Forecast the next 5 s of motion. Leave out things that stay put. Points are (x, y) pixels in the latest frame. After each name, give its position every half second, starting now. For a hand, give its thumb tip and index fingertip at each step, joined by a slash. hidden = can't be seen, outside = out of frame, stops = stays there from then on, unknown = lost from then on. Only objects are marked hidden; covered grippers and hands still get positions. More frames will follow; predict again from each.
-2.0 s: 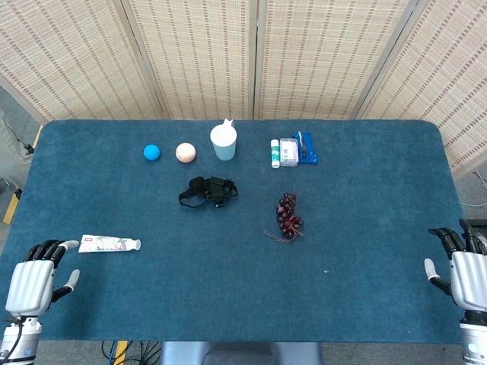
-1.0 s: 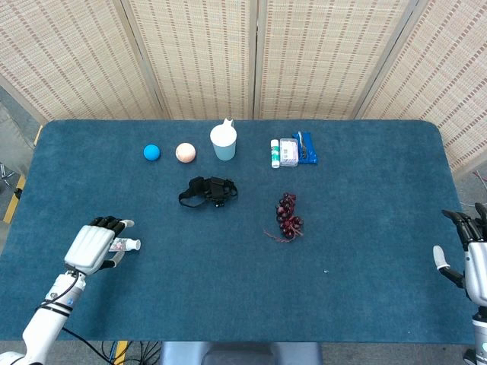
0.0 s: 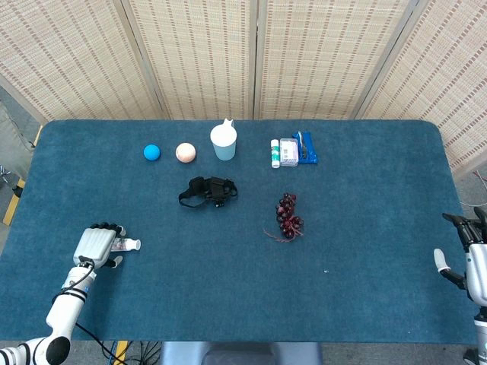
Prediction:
white toothpaste tube: (109, 244) (108, 245) (109, 245) (110, 240) (122, 232) (142, 226) (158, 220) (165, 214) (163, 212) (167, 211) (172, 215)
left robot hand: (121, 258)/(124, 231) (119, 256)/(121, 233) (119, 254)/(121, 235) (121, 247)/(122, 231) (132, 237)/(135, 222) (150, 231)/(156, 213) (164, 228)/(173, 208) (170, 224)/(180, 202) (169, 221)/(178, 199) (175, 220)/(183, 198) (182, 222)/(189, 202)
right robot hand: (437, 250)/(443, 214) (437, 252)/(442, 217) (436, 254)/(442, 218) (427, 254)/(432, 217) (386, 249)/(382, 214) (324, 245)/(309, 215) (282, 244)/(262, 221) (266, 239)/(248, 221) (249, 239)/(232, 221) (233, 235)/(213, 213) (223, 235)/(205, 214)

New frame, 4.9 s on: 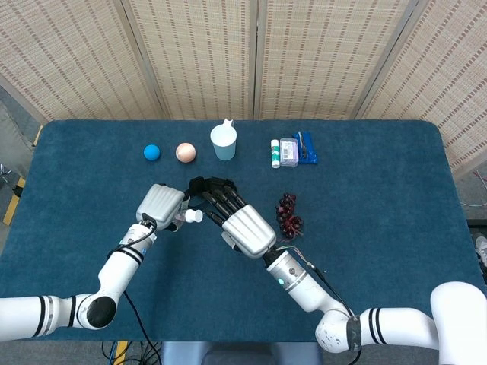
white toothpaste tube: (172, 214) (174, 216) (174, 217) (173, 217) (171, 217) (170, 218) (169, 218) (168, 218) (168, 219) (168, 222) (167, 226)
right robot hand: (224, 235)/(206, 213) (218, 237)/(198, 216) (217, 239)/(196, 217) (218, 238)/(199, 217) (221, 237)/(201, 217) (222, 238)/(203, 217) (224, 238)/(205, 217) (228, 239)/(208, 217) stops

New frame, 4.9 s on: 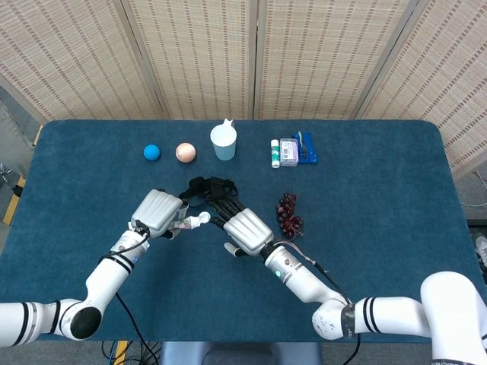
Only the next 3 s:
white toothpaste tube: (167, 225) (167, 229) (154, 225) (144, 229) (142, 230) (147, 235) (147, 235)
left robot hand: (180, 230)/(186, 208) (180, 233)/(186, 211) (164, 230)/(170, 208) (152, 233)/(158, 213) (147, 234)/(156, 214) (127, 229)/(138, 204) (81, 249)/(83, 223)
right robot hand: (226, 245)/(210, 220) (226, 242)/(210, 219) (246, 229)/(232, 204) (273, 221)/(257, 192) (288, 216)/(272, 186) (338, 213)/(330, 173) (404, 242)/(406, 201)

